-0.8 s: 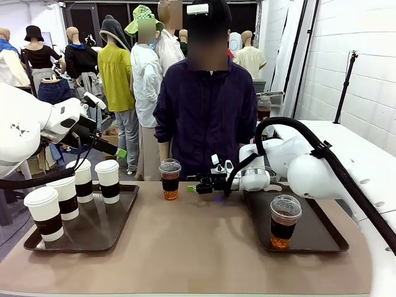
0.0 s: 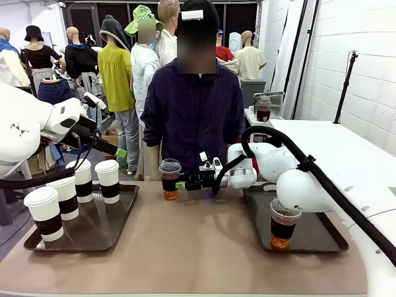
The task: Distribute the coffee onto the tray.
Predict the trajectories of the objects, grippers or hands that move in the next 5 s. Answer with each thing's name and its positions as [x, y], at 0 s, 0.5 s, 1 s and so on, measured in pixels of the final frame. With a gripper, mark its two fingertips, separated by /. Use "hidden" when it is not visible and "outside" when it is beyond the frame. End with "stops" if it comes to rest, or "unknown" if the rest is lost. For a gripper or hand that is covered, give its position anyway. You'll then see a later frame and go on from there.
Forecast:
clear lidded cup of iced coffee: [170, 179] [170, 179] [168, 180] [169, 180] [169, 179] [168, 179] [169, 170] [179, 155] [203, 145] [218, 148] [220, 150]
robot's right gripper: [176, 178]/[176, 185] [174, 179]/[174, 186] [169, 179]/[169, 187] [167, 181]/[167, 189] [164, 181]/[164, 189] [163, 182]/[162, 187] [162, 179]/[161, 184] [172, 159]/[173, 164] [198, 150]/[199, 153] [211, 153]/[212, 157] [209, 154]/[210, 158]

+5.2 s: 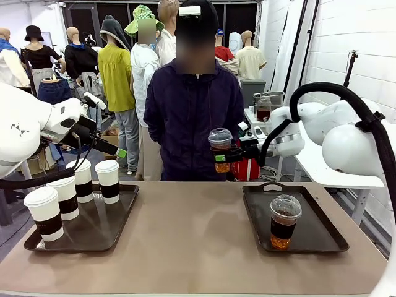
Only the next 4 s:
clear lidded cup of iced coffee: [221, 150] [247, 156] [263, 166] [267, 176] [271, 184] [273, 187] [274, 187] [276, 188] [278, 188]
robot's right gripper: [216, 155]/[217, 159] [240, 156]/[241, 161] [255, 169]/[256, 174] [260, 179]/[260, 185] [263, 186]/[264, 193] [264, 189]/[265, 196] [268, 190]/[269, 198] [270, 191]/[273, 199] [280, 193]/[283, 201]

